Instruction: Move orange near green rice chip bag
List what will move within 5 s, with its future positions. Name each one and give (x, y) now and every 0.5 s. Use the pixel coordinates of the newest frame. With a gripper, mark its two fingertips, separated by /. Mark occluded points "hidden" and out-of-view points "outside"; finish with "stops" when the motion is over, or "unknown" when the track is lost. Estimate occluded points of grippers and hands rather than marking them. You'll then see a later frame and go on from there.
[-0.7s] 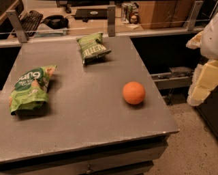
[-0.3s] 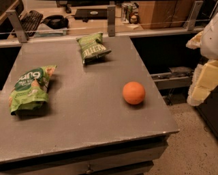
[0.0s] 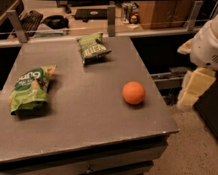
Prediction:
orange: (134, 93) (134, 93) (133, 93) (132, 92) (131, 91) (128, 86) (122, 84) (109, 81) (88, 75) (78, 78) (69, 80)
robot gripper: (182, 107)/(179, 51) (158, 114)/(157, 62) (145, 113)/(145, 70) (137, 108)/(138, 75) (128, 102)/(130, 80) (125, 98)/(126, 75) (120, 97)/(121, 73) (107, 93)/(108, 70) (86, 86)/(87, 65) (75, 89)/(78, 68) (65, 91)/(69, 70)

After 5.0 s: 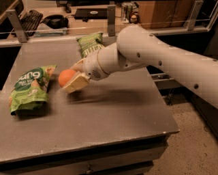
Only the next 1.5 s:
orange: (69, 80) (66, 81) (63, 82) (61, 83)
robot gripper: (65, 91)/(69, 70) (63, 95)/(72, 67) (61, 98)/(74, 64) (59, 100)/(76, 62)

